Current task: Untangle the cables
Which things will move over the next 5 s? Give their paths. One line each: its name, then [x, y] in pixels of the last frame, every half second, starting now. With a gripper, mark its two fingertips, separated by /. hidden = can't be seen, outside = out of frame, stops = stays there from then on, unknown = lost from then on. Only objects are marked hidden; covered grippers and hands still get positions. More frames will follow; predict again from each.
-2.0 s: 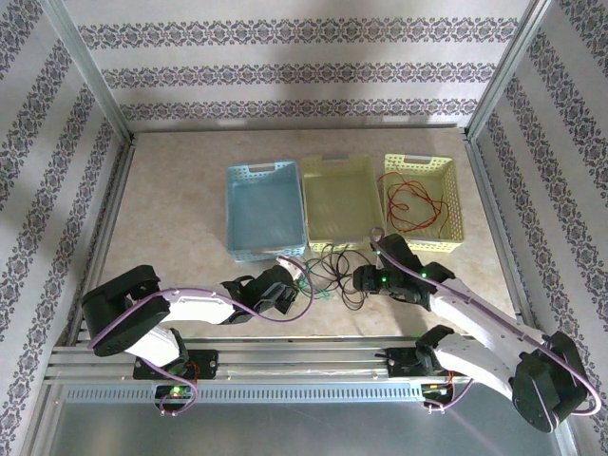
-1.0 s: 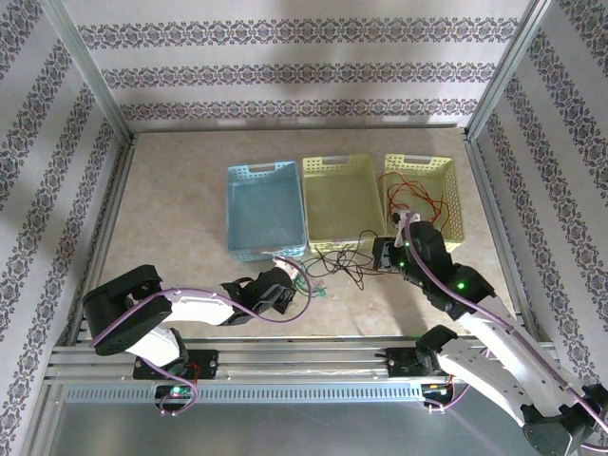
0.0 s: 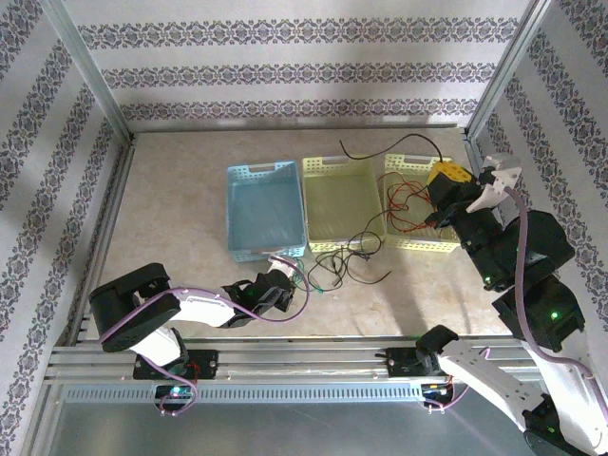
black cable: [391, 185] [365, 161] [348, 167] [337, 193] [331, 208] stops
black cable: [359, 258] [364, 263] [366, 265] [366, 265] [366, 265] [366, 265] [367, 256] [389, 208] [368, 197] [352, 212] [344, 214]
robot's right gripper: [434, 164]/[434, 164] [398, 123]/[398, 123] [364, 166]/[364, 166] [352, 204]/[366, 207] [370, 236]/[386, 239] [374, 251]/[384, 254] [378, 249]/[378, 249] [402, 201]/[402, 201] [379, 178]/[379, 178] [352, 189]/[364, 194] [367, 234]/[381, 240]

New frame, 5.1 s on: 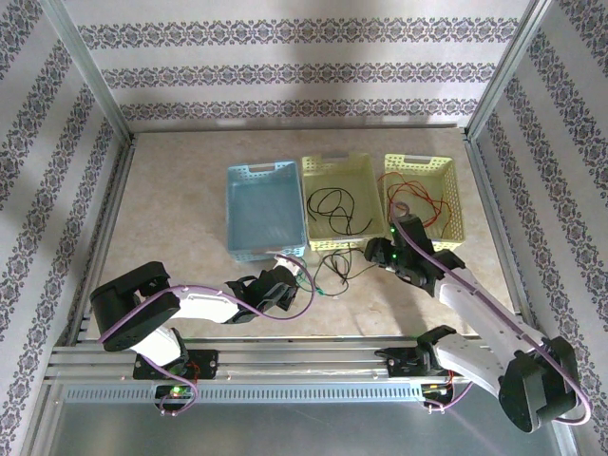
black cable: [349, 263] [351, 263] [364, 258] [366, 242] [360, 231] [364, 240] [363, 223] [367, 168] [355, 151] [348, 199] [346, 195]
black cable: [332, 272] [336, 273] [360, 277] [374, 264] [366, 254] [383, 267] [390, 265] stops
robot's right gripper: [370, 249]/[385, 255] [370, 260]/[380, 264] [387, 258]/[387, 258] [398, 220]/[398, 220] [384, 206]/[384, 206] [391, 219]/[391, 219] [382, 199]/[382, 199] [392, 128]/[392, 128] [375, 132]/[375, 132] [358, 182]/[373, 187] [363, 241]/[380, 244]

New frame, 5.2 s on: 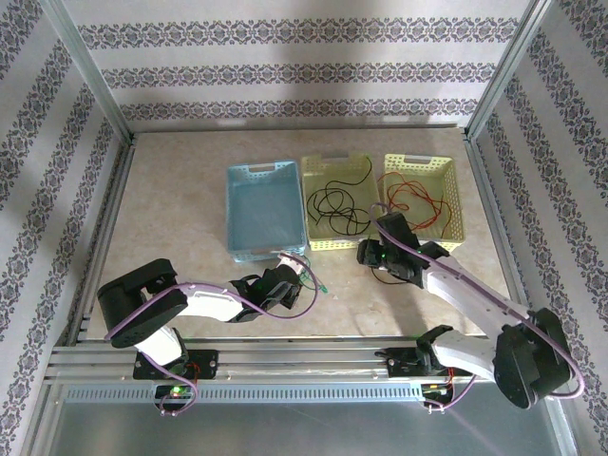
black cable: [390, 265] [391, 265] [392, 262] [397, 227] [356, 217] stops
green cable: [313, 283] [315, 282] [315, 281] [315, 281] [312, 283] [316, 285] [322, 289] [330, 293] [338, 297] [341, 296] [352, 283]
green cable: [304, 273] [306, 272] [307, 271] [307, 271] [304, 273] [308, 275] [314, 279] [321, 283] [328, 287] [331, 288] [312, 279]
green cable: [304, 277] [306, 276] [307, 276] [307, 276] [304, 277] [307, 278] [313, 282] [320, 286] [327, 290] [330, 291] [311, 283]
robot's left gripper: [294, 279]/[294, 279] [296, 278]/[297, 278] [297, 278]/[297, 278] [297, 278]/[297, 278] [293, 279]/[293, 280] [297, 280]/[299, 281] [291, 281]/[296, 285] [304, 277]/[314, 287] [324, 277]/[332, 289] [332, 287]/[332, 287] [312, 275]/[312, 275]
robot's right gripper: [363, 252]/[380, 256] [358, 260]/[373, 262] [373, 255]/[373, 255] [392, 209]/[392, 209] [340, 198]/[344, 198] [320, 220]/[335, 219] [313, 274]/[325, 271] [329, 280]/[343, 276] [344, 293]/[359, 291] [346, 294]/[350, 293] [362, 282]/[362, 282]

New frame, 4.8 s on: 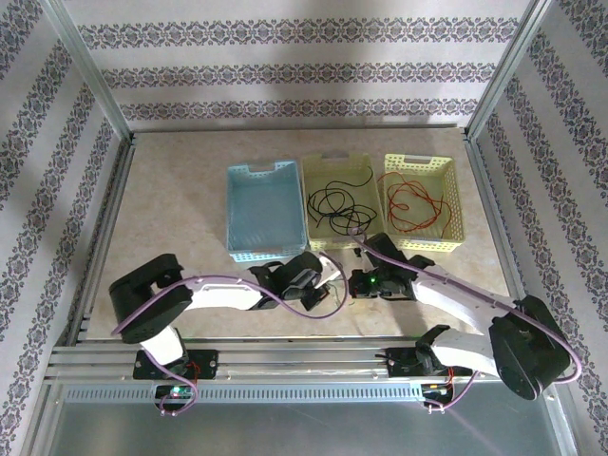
green cable: [342, 292] [368, 270] [322, 244] [266, 227] [255, 234] stops
green cable: [328, 285] [289, 269] [289, 265] [288, 264] [285, 259] [288, 263] [294, 260] [298, 259] [308, 267] [329, 254] [330, 248]
green cable: [327, 288] [287, 275] [286, 271] [284, 270] [280, 265] [284, 270] [288, 269] [289, 267] [293, 284] [318, 273] [316, 264]
robot's left gripper: [325, 285]/[325, 285] [289, 280]/[289, 280] [289, 277]/[289, 277] [286, 272]/[286, 272] [282, 263]/[282, 263] [292, 267]/[292, 267] [296, 266]/[296, 266] [297, 265]/[297, 265] [279, 261]/[279, 261] [274, 269]/[275, 269] [289, 268]/[299, 274]
robot's right gripper: [351, 289]/[351, 289] [379, 278]/[379, 278] [338, 252]/[338, 252] [276, 218]/[286, 218] [298, 225]/[312, 223] [305, 255]/[316, 252] [309, 251]/[319, 250] [314, 250]/[314, 250] [354, 238]/[354, 238] [382, 234]/[382, 234] [369, 236]/[369, 236]

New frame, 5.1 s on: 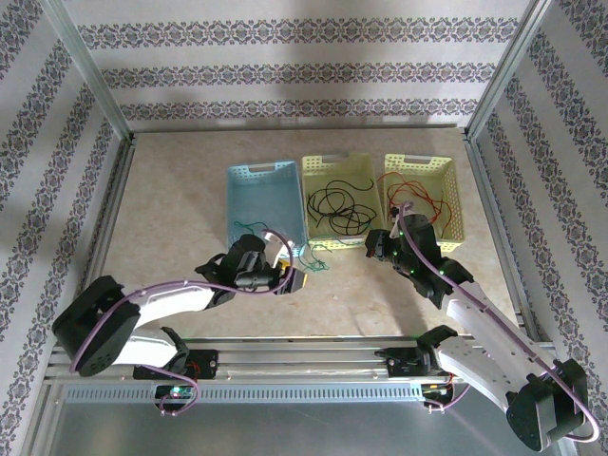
green cable: [329, 247] [336, 244] [335, 238] [332, 232] [328, 212] [325, 204] [322, 202] [333, 200] [367, 196] [400, 192] [372, 190]
green cable: [314, 263] [327, 260] [324, 256] [314, 254] [305, 231] [299, 227] [292, 224] [279, 224] [256, 227] [232, 230] [220, 229]
robot's left gripper: [293, 268]/[305, 276] [319, 264]/[330, 272] [317, 260]/[329, 270] [294, 250]/[310, 264] [284, 238]/[307, 256] [287, 236]/[309, 254] [286, 223]/[306, 237] [294, 229]/[294, 229] [282, 248]/[282, 248] [242, 239]/[242, 239] [218, 231]/[218, 231]
robot's right gripper: [368, 235]/[368, 235] [370, 234]/[370, 234] [377, 230]/[377, 230] [371, 220]/[371, 220] [371, 202]/[371, 202] [364, 200]/[364, 200] [360, 202]/[360, 202] [374, 197]/[374, 197] [435, 205]/[435, 205] [445, 205]/[445, 205] [421, 179]/[421, 179]

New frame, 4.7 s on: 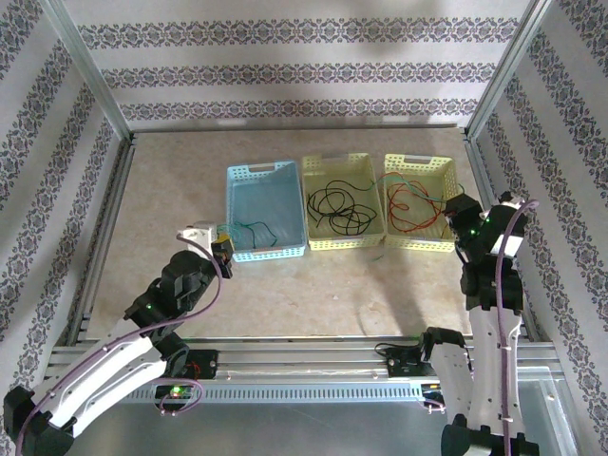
green cable: [413, 190] [345, 190] [277, 189] [275, 201] [265, 211] [266, 208] stops
green cable: [223, 231] [218, 228] [213, 225] [224, 228] [237, 231] [247, 232] [257, 233] [254, 231] [252, 230] stops
robot's left gripper: [227, 237]/[227, 237] [215, 227]/[215, 227] [214, 228]/[214, 228] [218, 229]/[218, 229] [238, 237]/[238, 237] [262, 239]/[262, 239] [271, 238]/[271, 238] [268, 238]/[268, 238] [213, 238]/[245, 233] [182, 246]/[217, 235] [169, 241]/[206, 232]
robot's right gripper: [453, 197]/[453, 197] [388, 173]/[388, 173] [326, 165]/[326, 165] [305, 183]/[305, 183] [283, 177]/[298, 181] [273, 218]/[282, 216] [272, 227]/[272, 227] [310, 207]/[310, 207] [301, 196]/[301, 196] [283, 191]/[296, 194] [386, 204]/[420, 208]

